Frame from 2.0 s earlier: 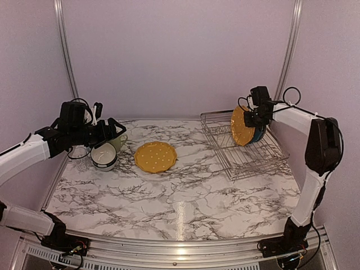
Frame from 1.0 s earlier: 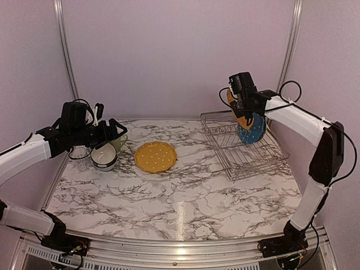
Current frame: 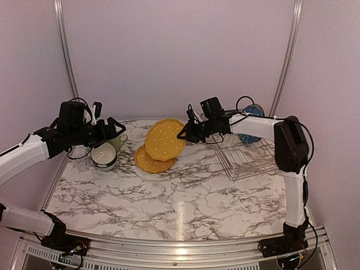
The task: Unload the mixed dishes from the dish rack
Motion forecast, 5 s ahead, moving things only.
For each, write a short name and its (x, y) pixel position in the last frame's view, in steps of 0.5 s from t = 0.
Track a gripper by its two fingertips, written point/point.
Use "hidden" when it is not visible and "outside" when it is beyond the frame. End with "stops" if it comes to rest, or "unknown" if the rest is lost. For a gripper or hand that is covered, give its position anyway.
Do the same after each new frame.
yellow polka-dot plate: (165, 140) (158, 146) (156, 152) (157, 151) (156, 155) stops
robot's right gripper: (178, 136)/(180, 138) (170, 144)/(173, 145) (169, 149)/(172, 151) (168, 144)/(176, 147) (170, 147)/(182, 148) (190, 120)/(208, 114) (239, 117)/(258, 113) (247, 114)/(261, 111) (250, 115)/(264, 112) (251, 118)/(264, 114) (249, 120)/(263, 116)

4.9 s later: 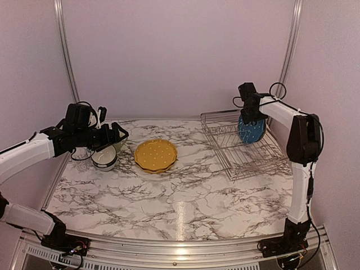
robot's right gripper: (250, 120)/(263, 116) (250, 117)/(261, 115) (247, 114)/(253, 113) (251, 114)/(256, 113) (254, 115)/(262, 114) (254, 116)/(261, 115) (250, 117)/(256, 117) (252, 118)/(258, 118) (250, 121)/(254, 120) (249, 121)/(253, 120) (249, 117)/(253, 116)

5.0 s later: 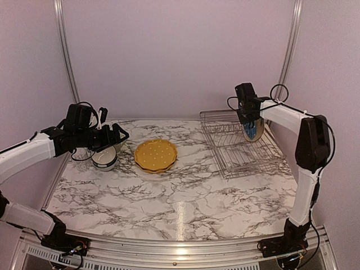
blue polka-dot plate: (247, 120) (249, 109) (210, 104) (167, 144) (162, 146) (157, 148) (157, 148) (156, 152) stops
robot's right gripper: (249, 116)/(253, 115) (251, 105)/(255, 103) (218, 103)/(222, 104) (177, 141)/(180, 143) (171, 141)/(174, 143) (167, 145)/(170, 147) (165, 142)/(170, 146) (170, 143)/(181, 145) (195, 112)/(214, 108) (248, 120)/(266, 115) (258, 116)/(271, 113)

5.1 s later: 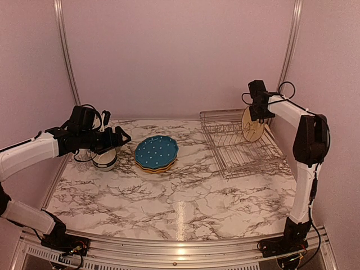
cream plate with bird pattern: (253, 123) (253, 123) (253, 122) (256, 120) (256, 112) (243, 105) (206, 105) (172, 129) (159, 140) (158, 144) (156, 144)
robot's right gripper: (258, 117)/(270, 114) (260, 117)/(265, 116) (261, 115)/(261, 115) (265, 111)/(266, 110) (266, 106)/(267, 106) (257, 96)/(258, 96) (224, 97)/(225, 98) (183, 131)/(183, 132) (175, 135)/(176, 135) (174, 138)/(175, 138) (171, 136)/(173, 137)

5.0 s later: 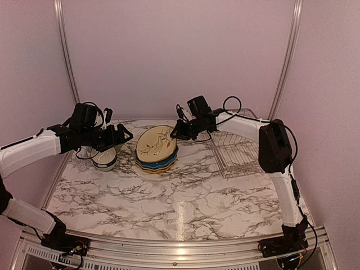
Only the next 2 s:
robot's left gripper: (117, 143)/(132, 136) (117, 143)/(132, 137) (107, 131)/(123, 125) (77, 102)/(94, 93) (53, 88)/(72, 78)
robot's right gripper: (171, 136)/(173, 137) (173, 137)/(179, 138) (188, 106)/(204, 107) (241, 73)/(263, 76) (274, 55)/(296, 61)

